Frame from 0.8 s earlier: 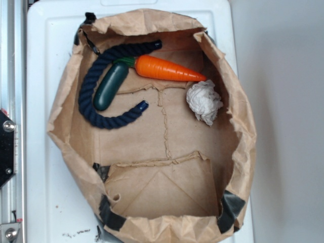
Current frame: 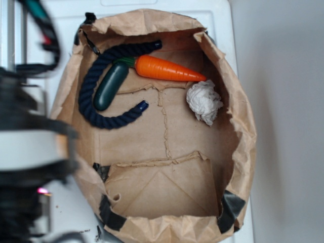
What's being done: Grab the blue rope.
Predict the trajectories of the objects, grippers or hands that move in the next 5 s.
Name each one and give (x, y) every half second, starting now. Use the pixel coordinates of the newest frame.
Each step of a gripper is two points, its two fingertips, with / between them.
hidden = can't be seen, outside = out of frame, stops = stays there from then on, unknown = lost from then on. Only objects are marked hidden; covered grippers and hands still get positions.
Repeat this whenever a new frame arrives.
orange toy carrot: (162, 68) (162, 68) (162, 68) (162, 68) (162, 68) (162, 68) (162, 68) (162, 68) (164, 68) (169, 61) (169, 60)
black robot gripper: (36, 110)/(34, 195) (125, 105)/(116, 178) (151, 98)/(140, 163) (157, 102)/(148, 163) (158, 104)/(150, 165) (153, 105)/(145, 163) (149, 81)/(146, 143) (146, 68)/(149, 131) (143, 69)/(153, 128) (141, 70)/(154, 122) (141, 79)/(148, 107)

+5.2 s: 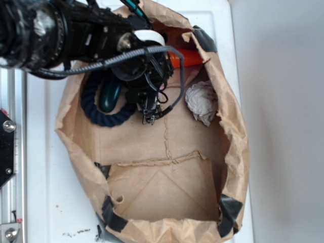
blue rope: (114, 80) (114, 80) (114, 83) (114, 84) (114, 84) (114, 84) (114, 85) (114, 88) (114, 89) (114, 90) (115, 91)
dark green toy cucumber: (112, 87) (112, 87) hidden hidden hidden hidden hidden (136, 97) (140, 96) (146, 93) (150, 93)
black robot gripper: (141, 83)/(145, 100) (138, 87)/(142, 102) (127, 104)/(129, 119) (122, 104)/(124, 128) (124, 86)/(129, 138) (123, 77)/(131, 141) (119, 81)/(125, 142) (114, 91)/(111, 150) (111, 93)/(106, 153) (112, 94)/(108, 153) (115, 104)/(111, 147)

